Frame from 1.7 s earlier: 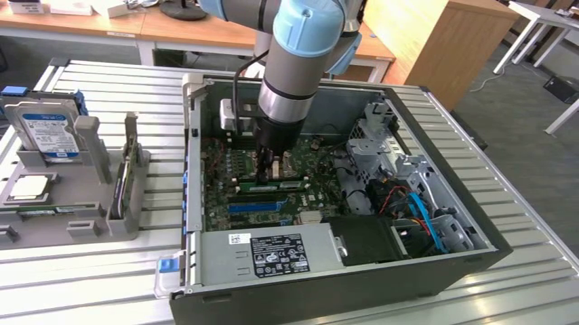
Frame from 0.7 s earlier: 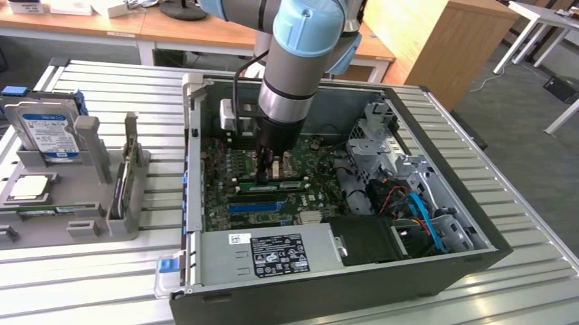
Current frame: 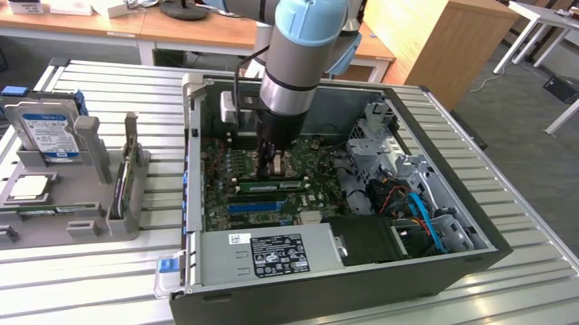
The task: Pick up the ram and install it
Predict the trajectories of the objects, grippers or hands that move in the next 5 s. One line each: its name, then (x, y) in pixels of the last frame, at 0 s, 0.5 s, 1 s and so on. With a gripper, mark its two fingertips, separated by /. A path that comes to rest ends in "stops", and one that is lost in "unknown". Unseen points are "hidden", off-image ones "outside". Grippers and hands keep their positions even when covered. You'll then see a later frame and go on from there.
black robot gripper: (262, 180)/(262, 177) (263, 176)/(263, 174) (264, 174)/(264, 171) (265, 173)/(265, 170) (266, 172)/(266, 169) (269, 172)/(269, 169) (273, 172)/(273, 169) (278, 172)/(278, 169) (281, 172)/(281, 169) stops

